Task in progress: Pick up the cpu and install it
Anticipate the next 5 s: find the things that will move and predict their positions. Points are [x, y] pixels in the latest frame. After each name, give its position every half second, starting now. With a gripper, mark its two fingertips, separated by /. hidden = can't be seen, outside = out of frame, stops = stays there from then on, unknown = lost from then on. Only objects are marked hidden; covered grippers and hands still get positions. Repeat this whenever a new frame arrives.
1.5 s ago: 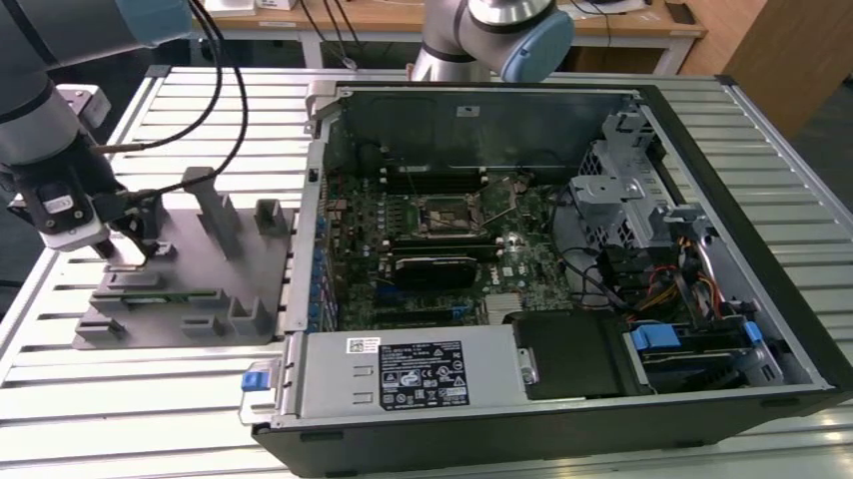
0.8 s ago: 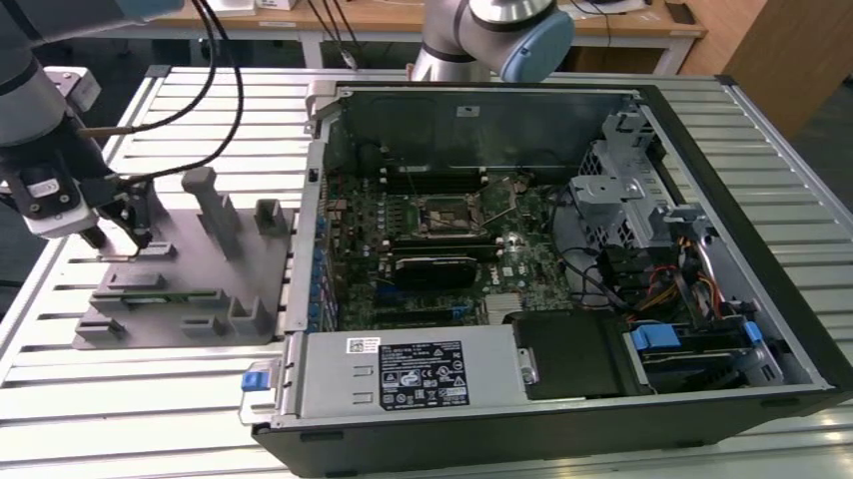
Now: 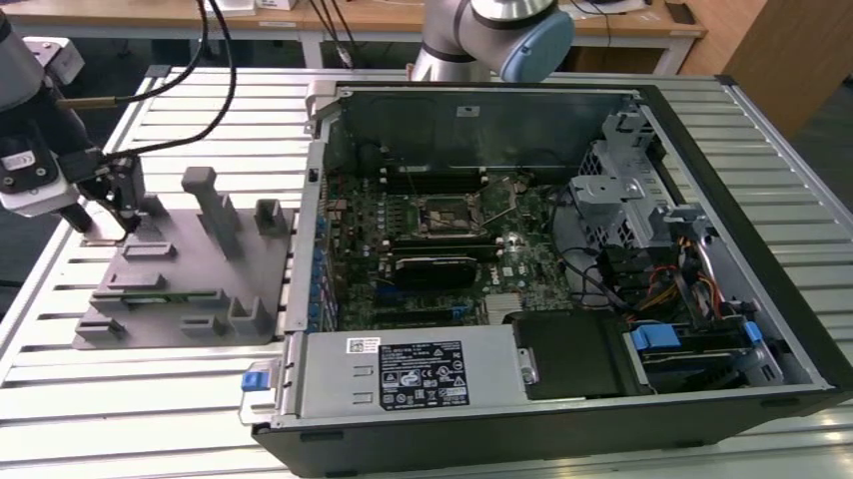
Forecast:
silver square cpu: [105, 228] [93, 214] [81, 201] [69, 188] [57, 174] [46, 159] [41, 153] [44, 153] [60, 153] [77, 153] [93, 153]
gripper: [132, 229]/[91, 229] [123, 217]/[81, 216] [114, 204]/[69, 203] [104, 190]/[58, 189] [93, 175]/[45, 174] [83, 160]/[33, 159] [80, 156]/[30, 155] [82, 156]/[32, 155] [96, 156]/[46, 155] [113, 156]/[63, 155] [129, 156]/[80, 155]

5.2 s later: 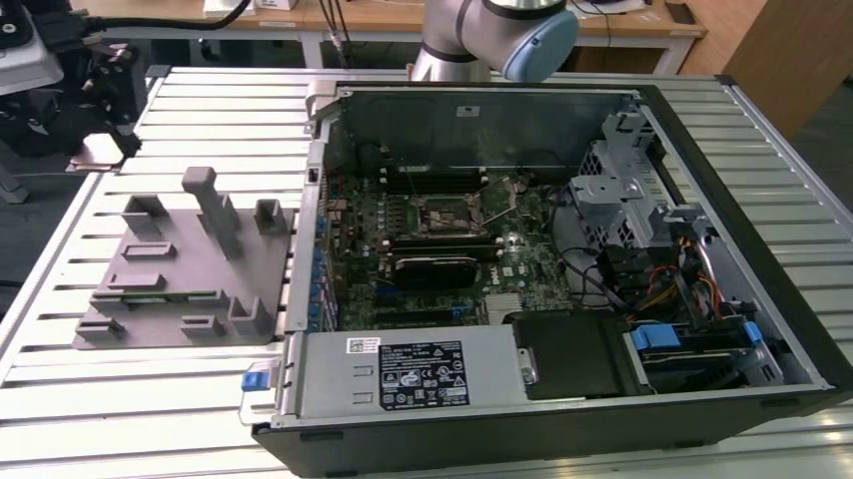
silver square cpu: [99, 153] [118, 152] [137, 152] [159, 152] [168, 149] [169, 145] [186, 145] [203, 144] [220, 144] [238, 144] [256, 144]
gripper: [137, 156]/[88, 155] [153, 156]/[105, 155] [172, 156]/[124, 155] [192, 156]/[144, 155] [201, 154]/[153, 153] [201, 149]/[153, 148] [214, 149]/[166, 148] [232, 149]/[184, 148] [249, 149]/[201, 148] [267, 149]/[220, 148] [289, 149]/[242, 148]

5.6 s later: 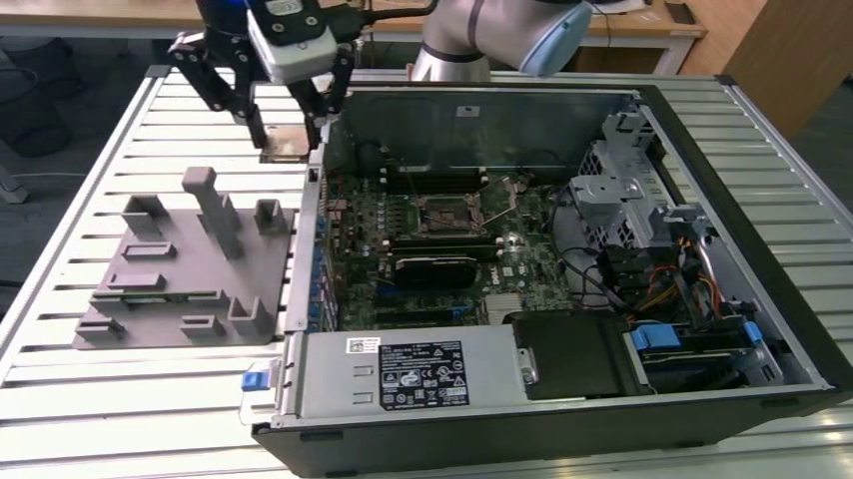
silver square cpu: [285, 144] [314, 144] [337, 143] [357, 142] [377, 138] [398, 136] [418, 135] [435, 134] stops
gripper: [317, 149]/[271, 148] [341, 149]/[295, 148] [364, 149]/[319, 147] [384, 146]/[340, 145] [403, 143]/[359, 141] [423, 141]/[380, 140] [444, 140]/[402, 139] [455, 140]/[413, 138] stops

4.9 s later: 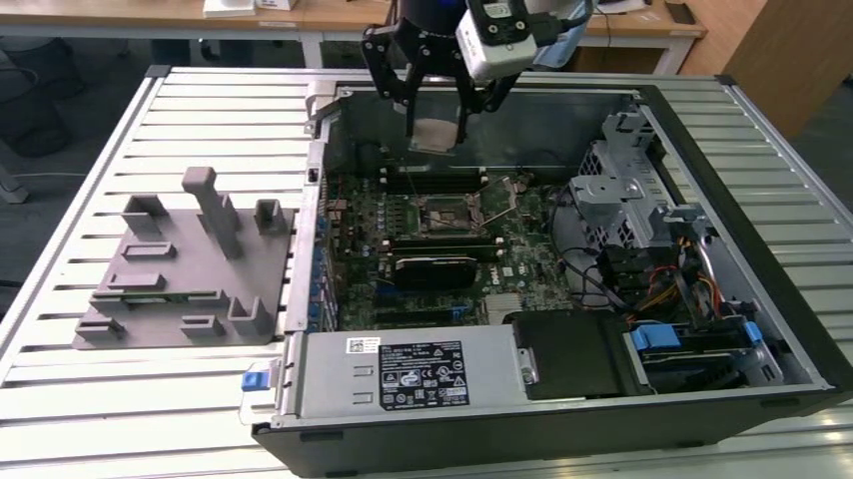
gripper: [456, 143]/[414, 137] [456, 145]/[415, 136] [457, 147]/[417, 136] [456, 149]/[418, 136] [456, 150]/[419, 136] [456, 152]/[420, 136] [456, 154]/[422, 136] [455, 156]/[423, 136] stops

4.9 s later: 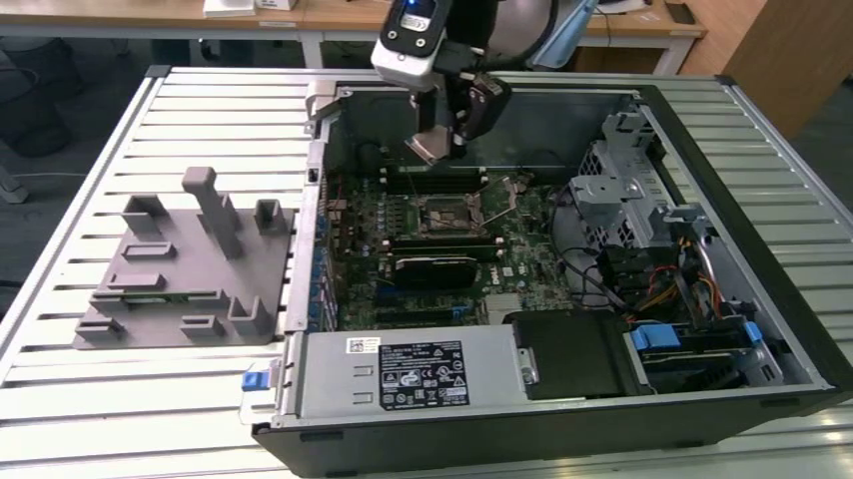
silver square cpu: [435, 144] [435, 145] [436, 146] [436, 147] [437, 148] [438, 149] [439, 150] [441, 151] [442, 153] stops
gripper: [453, 160]/[427, 137] [452, 163]/[429, 138] [450, 165]/[430, 140] [449, 167]/[432, 141] [448, 169]/[434, 143] [447, 171]/[435, 143] [449, 169]/[437, 143] [451, 171]/[440, 145] [450, 174]/[442, 148] stops

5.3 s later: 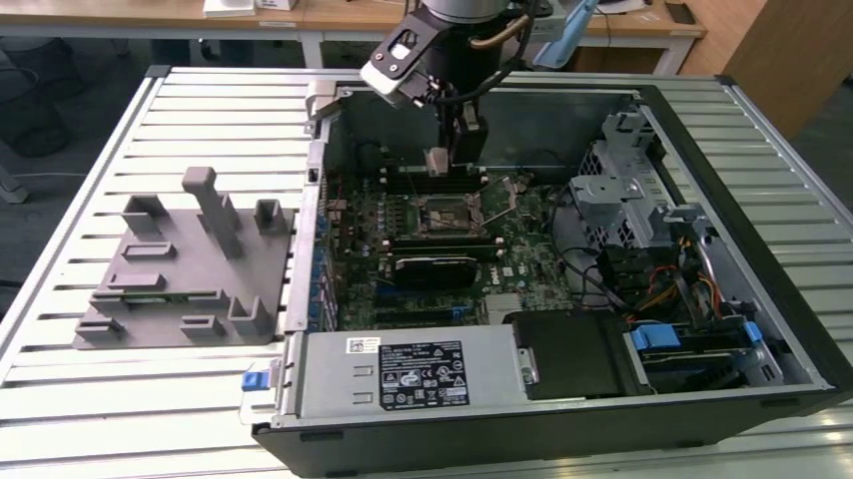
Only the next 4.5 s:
silver square cpu: [448, 160] [448, 162] [448, 165] [448, 168] [449, 171] [449, 174] [449, 178] [449, 183] stops
gripper: [455, 180]/[447, 154] [454, 182]/[447, 157] [453, 185]/[447, 159] [453, 187]/[447, 162] [452, 191]/[447, 166] [452, 194]/[448, 169] [452, 198]/[448, 173] [453, 203]/[448, 178] stops

